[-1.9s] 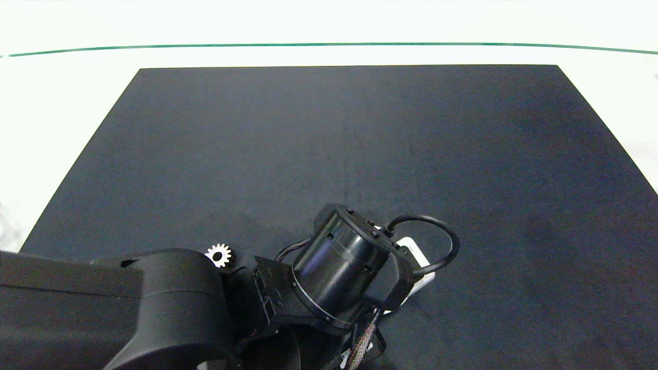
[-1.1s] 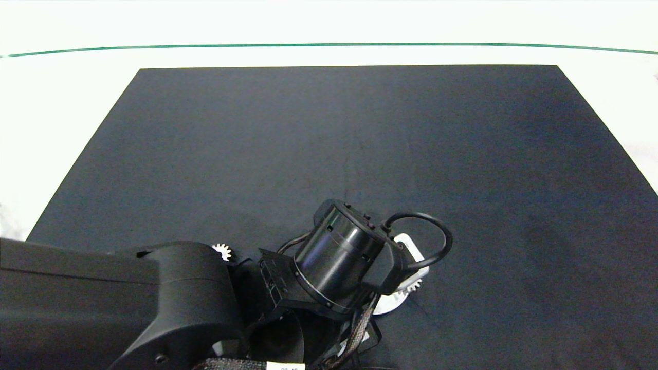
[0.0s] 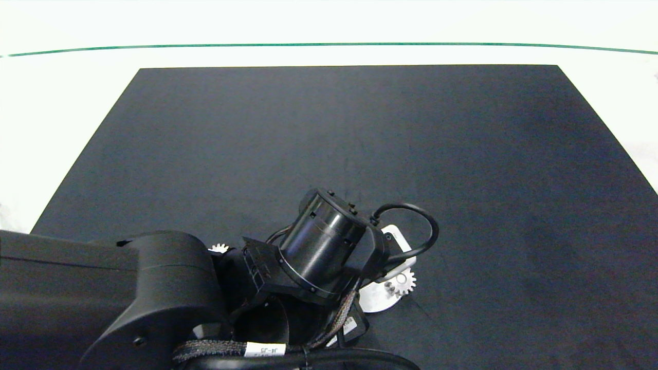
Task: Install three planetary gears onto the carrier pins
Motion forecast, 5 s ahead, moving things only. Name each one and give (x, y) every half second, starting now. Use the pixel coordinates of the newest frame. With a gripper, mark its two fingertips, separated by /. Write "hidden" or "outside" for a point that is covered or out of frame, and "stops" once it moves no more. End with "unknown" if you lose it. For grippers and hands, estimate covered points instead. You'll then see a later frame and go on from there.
robot's left gripper: (342, 270)/(349, 283) (335, 264)/(341, 276) (322, 246)/(353, 309) (322, 242)/(353, 304) (276, 229)/(309, 286) (207, 230)/(244, 280) (190, 229)/(232, 274) (200, 238)/(242, 279) (194, 236)/(236, 273) (193, 241)/(229, 271) (203, 248)/(233, 272)

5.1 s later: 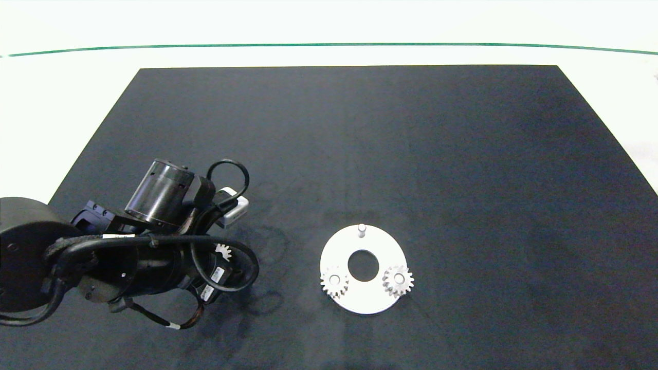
small silver gear: (219, 254) (225, 256) (230, 258) (230, 259) (251, 263) (276, 254) hidden hidden hidden hidden hidden
robot's left gripper: (206, 249)/(234, 272) (219, 254)/(240, 271) (223, 257)/(237, 269) (226, 263)/(234, 270) (248, 263)/(256, 271) (275, 252)/(283, 261) (308, 244)/(316, 254) (321, 243)/(328, 254) (347, 236)/(354, 247) (369, 230)/(376, 241) (360, 218)/(367, 228)

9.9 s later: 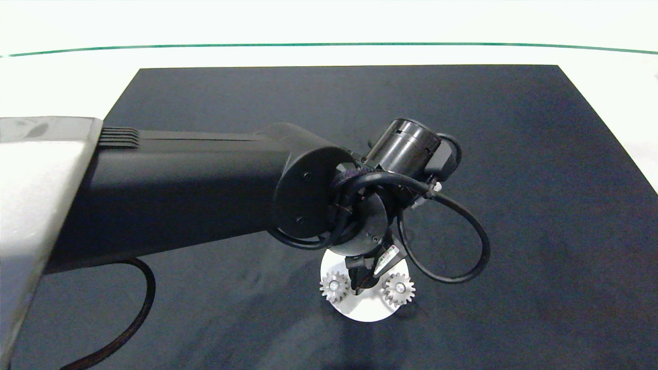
white round carrier plate with pins: (364, 276) (364, 277) (365, 277) (365, 279) (366, 283) (370, 286) (373, 290) stops
small silver gear: (399, 289) (399, 289) (399, 290) (399, 292) (400, 298) (402, 306) (402, 314) (403, 320) stops
robot's left gripper: (364, 227)/(371, 237) (369, 227)/(376, 236) (366, 224)/(374, 234) (361, 229)/(368, 238) (362, 231)/(369, 240) (370, 236)/(377, 247) (375, 243)/(383, 253) (380, 244)/(387, 255) (374, 239)/(382, 250) (346, 229)/(355, 240) (251, 191)/(262, 201)
robot's right gripper: outside outside outside outside outside outside outside outside outside outside (615, 321)/outside

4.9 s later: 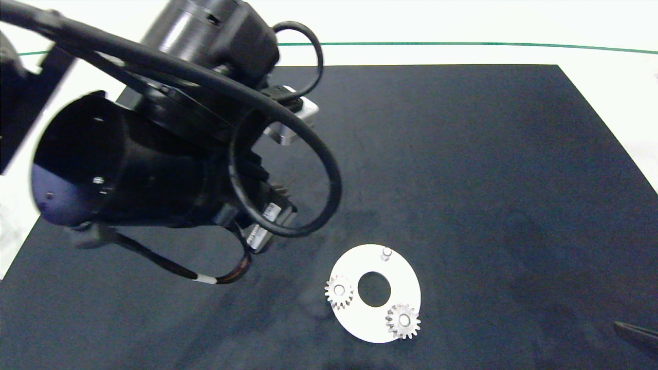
white round carrier plate with pins: (375, 293) (375, 293) (373, 294) (369, 295) (365, 297) (364, 297) (364, 297) (361, 295) (351, 288) (341, 282) (341, 282)
small silver gear: (273, 198) (216, 191) (191, 197) (184, 208) (177, 219) (167, 227) (159, 234) (153, 243) (147, 246) (140, 249) (128, 229)
small silver gear: (340, 292) (340, 292) (338, 294) (334, 297) (330, 299) (329, 300) (329, 300) (326, 299) (317, 297) (308, 294) (307, 295)
robot's left gripper: (266, 195)/(277, 204) (198, 183)/(211, 194) (183, 194)/(195, 205) (175, 207)/(188, 218) (171, 215)/(183, 227) (164, 223)/(176, 234) (156, 229)/(168, 241) (152, 237)/(164, 250) (147, 239)/(158, 252) (138, 243)/(150, 256) (123, 223)/(136, 235)
robot's right gripper: (623, 320)/outside (548, 310)/(620, 292) (471, 276)/(535, 256) (434, 277)/(493, 257) (411, 271)/(470, 252) (394, 282)/(452, 264) (374, 272)/(433, 257) (366, 275)/(424, 260) (351, 276)/(409, 262) (330, 271)/(388, 260) (365, 277)/(429, 261)

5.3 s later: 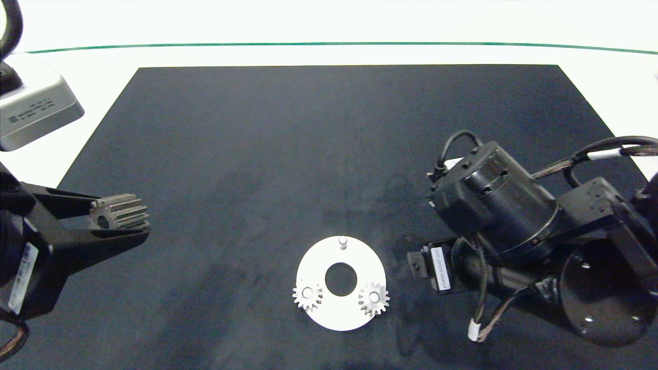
small silver gear: (119, 215) (157, 224) (221, 240) hidden hidden hidden hidden hidden hidden hidden hidden
robot's left gripper: (118, 212)/(132, 224) (154, 224)/(167, 234) (217, 235)/(228, 247) (292, 232)/(303, 243) (342, 241)/(353, 251) (348, 244)/(358, 254) (337, 237)/(347, 246) (343, 228)/(352, 237) (345, 231)/(354, 239) (345, 233)/(354, 241) (339, 232)/(348, 240)
robot's right gripper: (417, 250)/(488, 237) (522, 234)/(611, 226) (635, 226)/outside outside outside outside outside outside outside outside outside

